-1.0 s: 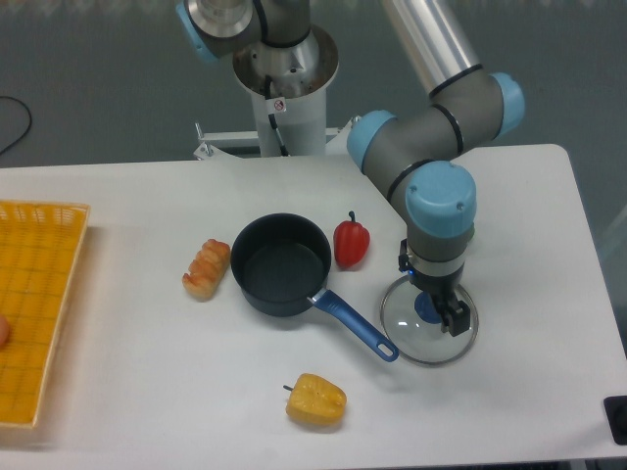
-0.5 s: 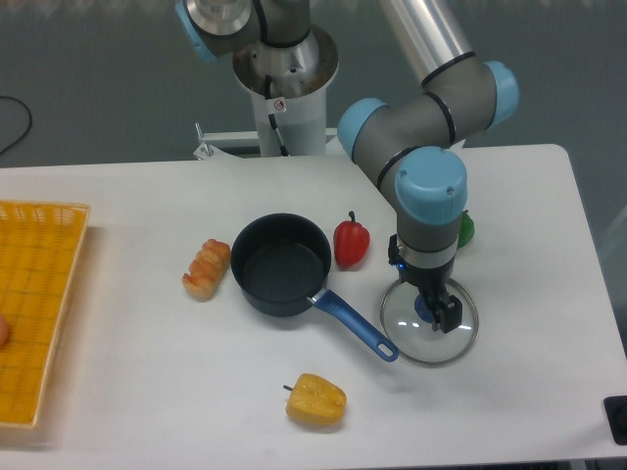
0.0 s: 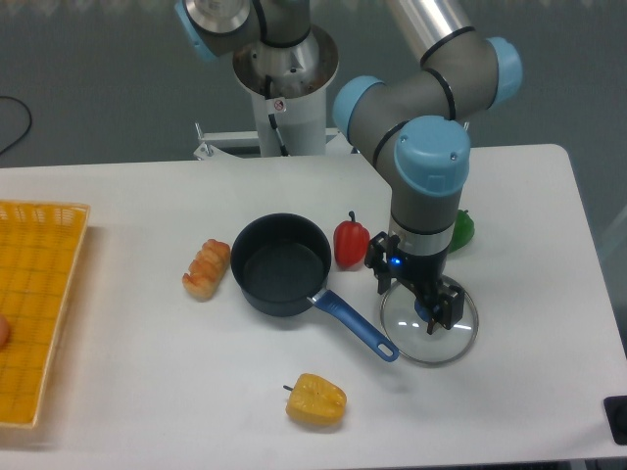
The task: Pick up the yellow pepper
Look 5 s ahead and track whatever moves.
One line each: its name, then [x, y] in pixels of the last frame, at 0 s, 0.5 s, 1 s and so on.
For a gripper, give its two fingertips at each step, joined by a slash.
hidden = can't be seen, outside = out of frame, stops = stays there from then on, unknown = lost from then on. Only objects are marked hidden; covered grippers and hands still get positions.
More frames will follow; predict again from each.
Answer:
yellow bell pepper: [316, 399] [316, 399] [316, 399] [316, 399] [316, 399] [316, 399] [316, 399] [316, 399] [315, 399] [315, 398] [318, 363]
gripper: [434, 328]/[387, 290] [411, 341]/[358, 312] [386, 368]/[339, 337] [376, 375]/[340, 333] [342, 398]/[320, 349] [332, 413]/[312, 363] [327, 424]/[308, 372] [323, 425]/[305, 373] [319, 414]/[306, 379] [319, 411]/[307, 381] [316, 384]/[303, 356]

